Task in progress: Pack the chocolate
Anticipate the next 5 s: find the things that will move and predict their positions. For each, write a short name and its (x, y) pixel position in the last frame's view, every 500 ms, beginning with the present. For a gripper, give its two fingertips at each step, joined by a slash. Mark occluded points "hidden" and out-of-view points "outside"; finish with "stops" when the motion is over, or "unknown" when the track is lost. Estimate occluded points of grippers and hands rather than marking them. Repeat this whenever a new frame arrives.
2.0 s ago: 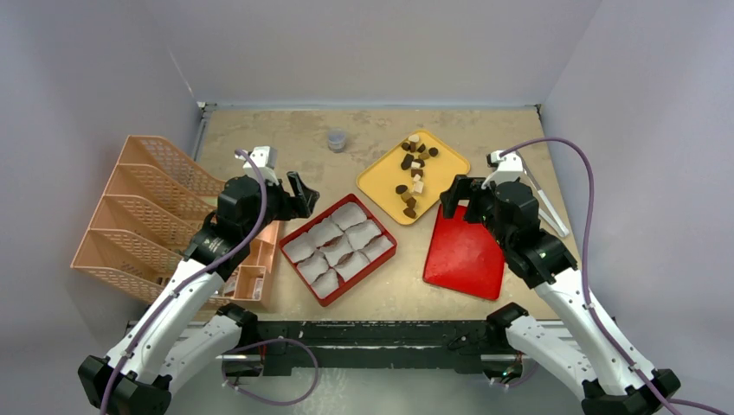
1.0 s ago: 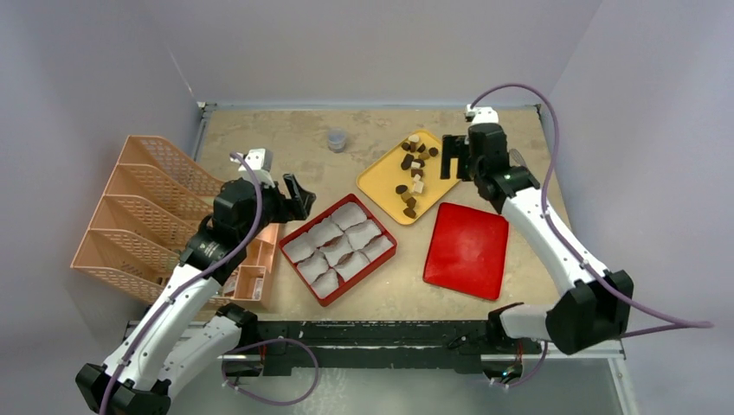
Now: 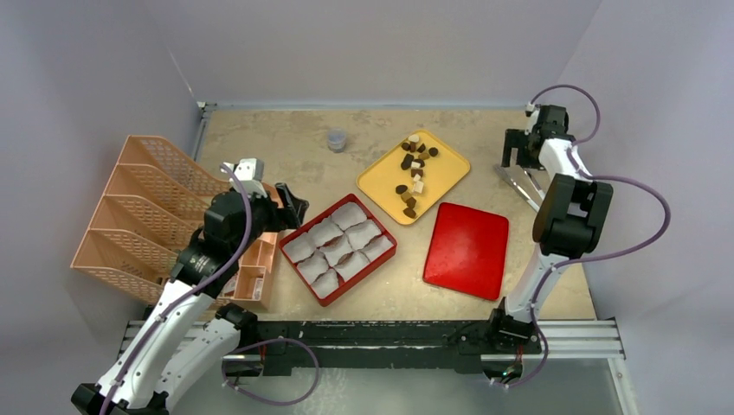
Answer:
robot's right gripper: (506, 165)/(537, 167) (499, 173)/(527, 175) (490, 177)/(512, 178) (499, 183)/(526, 183) (518, 176)/(544, 176) (516, 176)/(528, 177) (506, 169)/(510, 170) (488, 158)/(500, 159) (500, 173)/(530, 173) (503, 195)/(532, 196) (507, 187)/(521, 188)

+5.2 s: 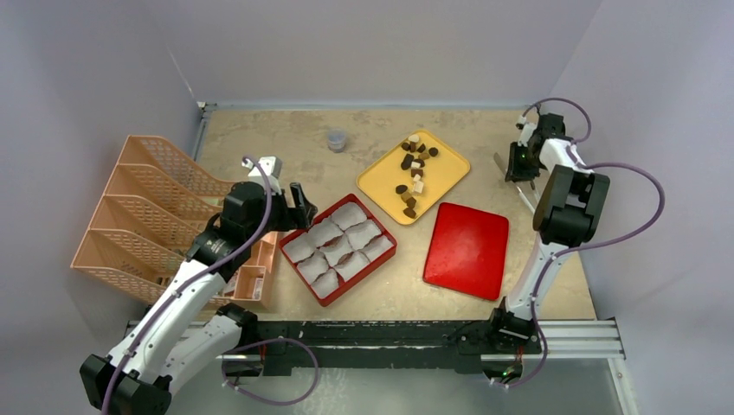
metal tongs with white handle: (528, 187) (522, 185) (521, 186) (515, 179) (507, 176) (505, 175) (504, 175) (503, 175) (509, 169) (480, 169) (429, 181)
robot's left gripper: (288, 207)/(315, 208) (284, 206)/(312, 207) (284, 205)/(312, 206) (284, 205)/(312, 207) (283, 205)/(311, 206) (282, 205)/(310, 207) (283, 205)/(310, 207) (282, 205)/(310, 207) (281, 205)/(309, 207) (280, 204)/(307, 205) (293, 182)/(318, 175)
robot's right gripper: (506, 179)/(511, 179) (491, 157)/(500, 157) (499, 179)/(506, 178) (502, 158)/(502, 158) (489, 152)/(502, 153) (493, 164)/(517, 166) (491, 177)/(512, 179) (495, 177)/(512, 179) (502, 178)/(514, 179) (478, 166)/(489, 167) (421, 185)/(431, 183)

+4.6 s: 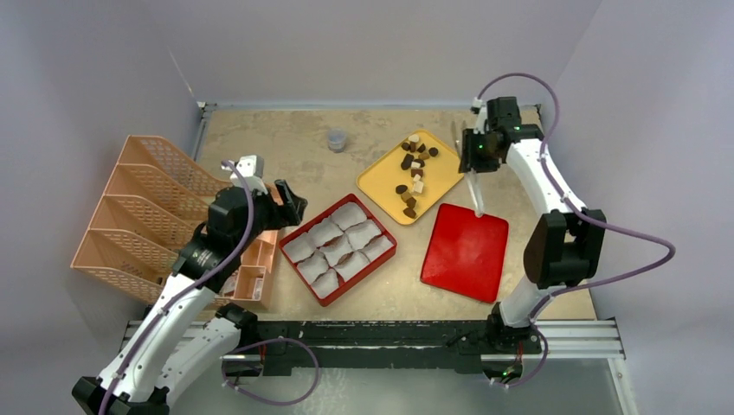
metal tongs with white handle: (469, 170) (414, 184) (400, 185) (399, 190) (414, 196) (432, 196) (432, 200) (432, 205) (433, 209) (432, 201) (408, 206)
brown oval chocolate: (411, 203) (411, 203) hidden (411, 203) hidden (411, 203) (411, 203) (411, 203) (411, 202) (405, 185) (374, 189)
robot's left gripper: (277, 202)/(305, 200) (307, 172)/(329, 163) (347, 151)/(361, 143) (347, 173)/(362, 165) (311, 174)/(336, 170) (278, 198)/(307, 197) (277, 201)/(306, 200) (276, 201)/(305, 200) (275, 201)/(304, 200) (274, 200)/(303, 199) (263, 199)/(293, 196)
robot's right gripper: (460, 170)/(472, 170) (407, 189)/(417, 185) (389, 194)/(398, 188) (389, 191)/(398, 186) (404, 198)/(416, 192) (425, 200)/(437, 195) (426, 209)/(438, 205) (426, 212)/(435, 209) (428, 210)/(436, 207) (427, 202)/(435, 199) (401, 206)/(409, 203)

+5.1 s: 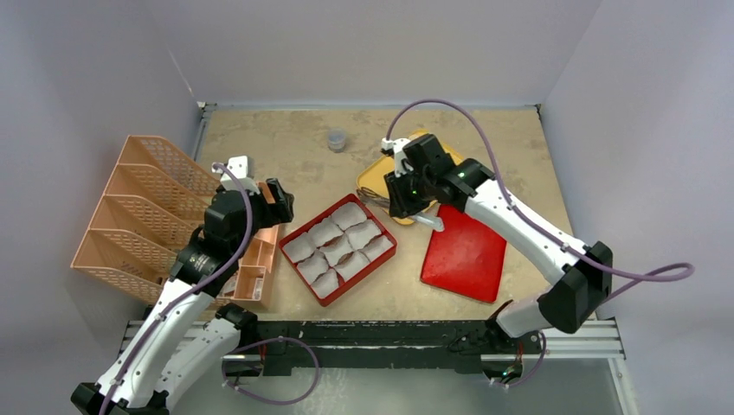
metal tongs with white handle: (400, 209) (382, 217) (380, 217) (381, 212) (392, 205) (417, 206) (427, 214) (430, 219) (427, 215) (415, 215) (395, 227)
brown oval chocolate: (364, 193) (352, 207) stops
brown oval chocolate: hidden (409, 213) (409, 213) (409, 213) hidden hidden (409, 213) (410, 209) (404, 201) (386, 198) (361, 214)
robot's right gripper: (391, 212)/(399, 208) (374, 220)/(381, 215) (374, 218)/(381, 214) (372, 214)/(381, 209) (383, 207)/(392, 201) (420, 210)/(430, 206) (422, 219)/(433, 214) (426, 224)/(433, 221) (424, 218)/(432, 214) (409, 210)/(417, 206) (388, 232)/(395, 227)

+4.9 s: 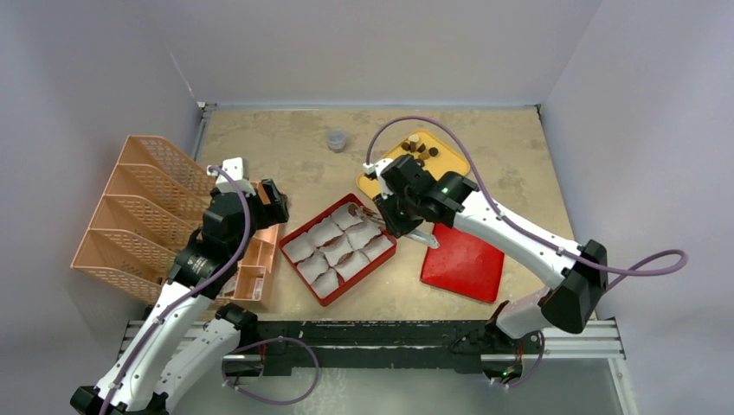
metal tongs with white handle: (396, 226) (392, 233) (392, 234) (392, 234) (392, 214) (422, 193) (436, 193) (435, 194) (436, 198) (437, 202) (438, 212)
brown oval chocolate: (360, 212) (364, 225) (365, 227) stops
robot's right gripper: (391, 229)/(397, 225) (386, 237)/(392, 232) (385, 240)/(392, 235) (384, 241)/(393, 234) (381, 217)/(389, 211) (420, 196)/(429, 192) (430, 195)/(442, 192) (428, 198)/(441, 195) (427, 201)/(438, 198) (431, 204)/(442, 201) (432, 214)/(443, 211)

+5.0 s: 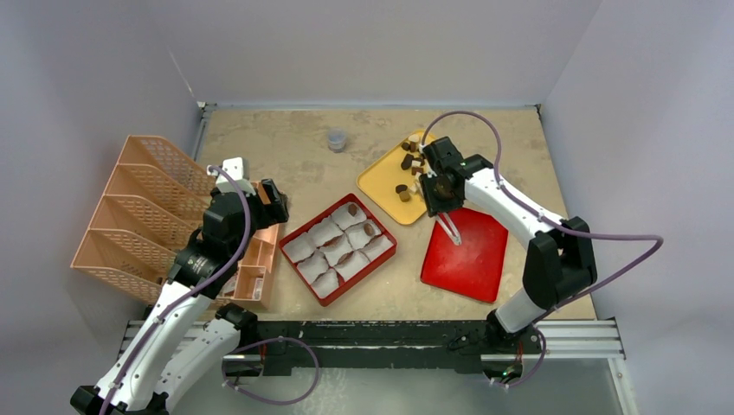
metal tongs with white handle: (438, 213) (439, 212) (438, 214) (423, 218) (402, 228) (402, 234) (402, 239) (403, 245) (404, 251) stops
white chocolate piece: (419, 187) (417, 187) (416, 187) (397, 193) (370, 202) (370, 211) (371, 221) (372, 230) (374, 239) (376, 242) (376, 244)
robot's left gripper: (253, 200)/(284, 195) (253, 200)/(284, 195) (253, 200)/(284, 195) (249, 199)/(280, 194) (236, 198)/(267, 191) (229, 199)/(260, 190) stops
robot's right gripper: (432, 214)/(443, 211) (432, 214)/(444, 212) (433, 216)/(442, 214) (429, 206)/(438, 204) (393, 229)/(401, 224) (393, 251)/(400, 246) (399, 257)/(407, 252) (393, 247)/(401, 241) (400, 257)/(408, 251) stops

